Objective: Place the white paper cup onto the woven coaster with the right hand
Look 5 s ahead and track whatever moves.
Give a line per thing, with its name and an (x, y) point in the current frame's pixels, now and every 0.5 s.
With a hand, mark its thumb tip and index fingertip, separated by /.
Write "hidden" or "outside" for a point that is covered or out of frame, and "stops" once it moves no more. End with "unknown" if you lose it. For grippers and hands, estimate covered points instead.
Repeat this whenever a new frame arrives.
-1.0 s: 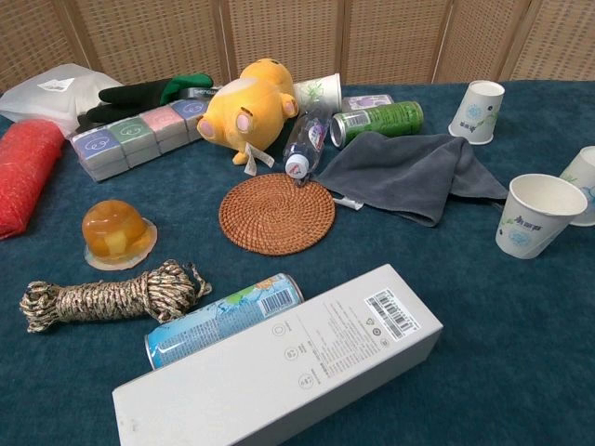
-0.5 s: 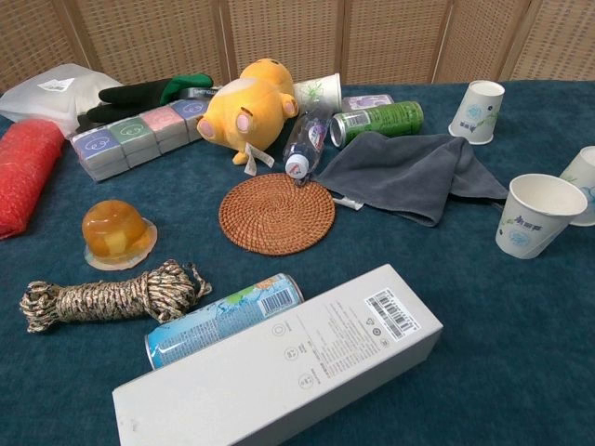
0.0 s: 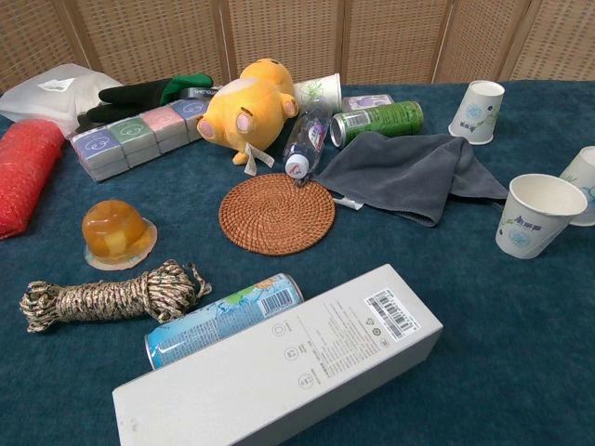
white paper cup: (538, 216) (538, 216) (538, 216) (543, 222) (544, 229) (532, 227) (461, 201) (338, 177) (280, 169) (266, 173) (261, 180)
right robot hand: outside (572, 245)/(508, 131) (559, 262)/(495, 156) (560, 267)/(499, 181) (550, 264)/(498, 204) (532, 257)/(497, 196) (459, 229)/(433, 167) (339, 206)/(319, 144) (280, 196)/(267, 137) (265, 196)/(254, 141) (260, 203)/(250, 147)

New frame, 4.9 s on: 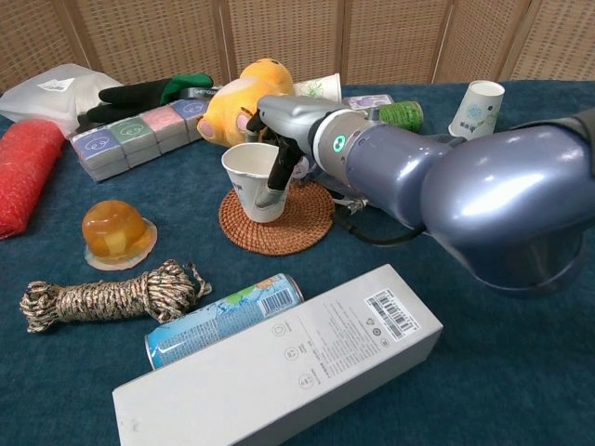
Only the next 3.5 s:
white paper cup: (258, 181) (271, 177) stops
right robot hand: (258, 203)/(248, 150) (270, 200)/(256, 136) (263, 187)/(245, 98) (342, 132)/(322, 28) (448, 99)/(442, 2) outside outside outside

